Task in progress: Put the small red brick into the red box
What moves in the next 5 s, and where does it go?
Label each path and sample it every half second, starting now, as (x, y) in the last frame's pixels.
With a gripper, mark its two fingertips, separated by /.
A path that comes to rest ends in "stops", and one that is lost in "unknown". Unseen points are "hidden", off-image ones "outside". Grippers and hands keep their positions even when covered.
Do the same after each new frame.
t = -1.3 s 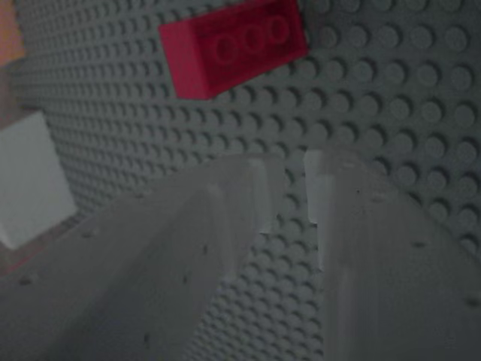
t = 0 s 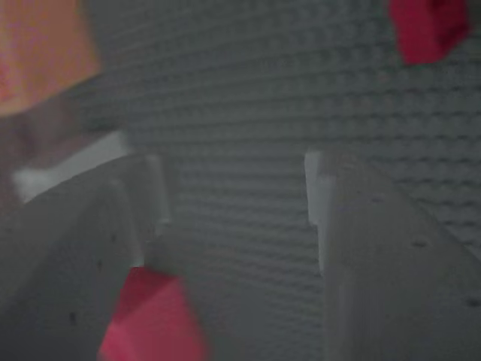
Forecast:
small red brick: (428, 26) (282, 71) (233, 92) (216, 108) (210, 123) (231, 138) (259, 153) (271, 160) (271, 161) (271, 162) (288, 147)
robot gripper: (171, 158)/(311, 153) (145, 157)/(311, 152) (138, 156)/(311, 152) (136, 156)/(311, 153) (135, 156)/(311, 153) (170, 157)/(311, 153) (213, 158)/(312, 153) (230, 158)/(312, 152) (230, 158)/(312, 152) (230, 158)/(313, 151) (221, 157)/(312, 151)

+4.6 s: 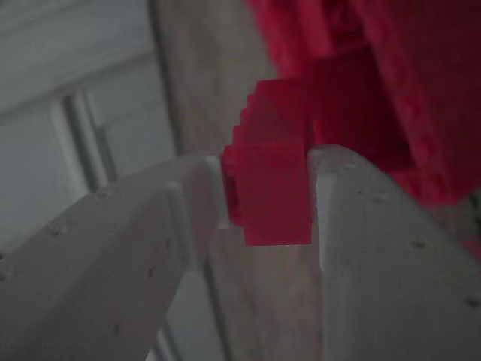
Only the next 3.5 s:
small red brick: (271, 162) (292, 143) (314, 124) (331, 109) hidden hidden hidden hidden
robot gripper: (230, 158)/(313, 151) (219, 157)/(312, 151) (207, 156)/(312, 151) (207, 156)/(311, 151) (247, 158)/(311, 151) (280, 160)/(311, 152) stops

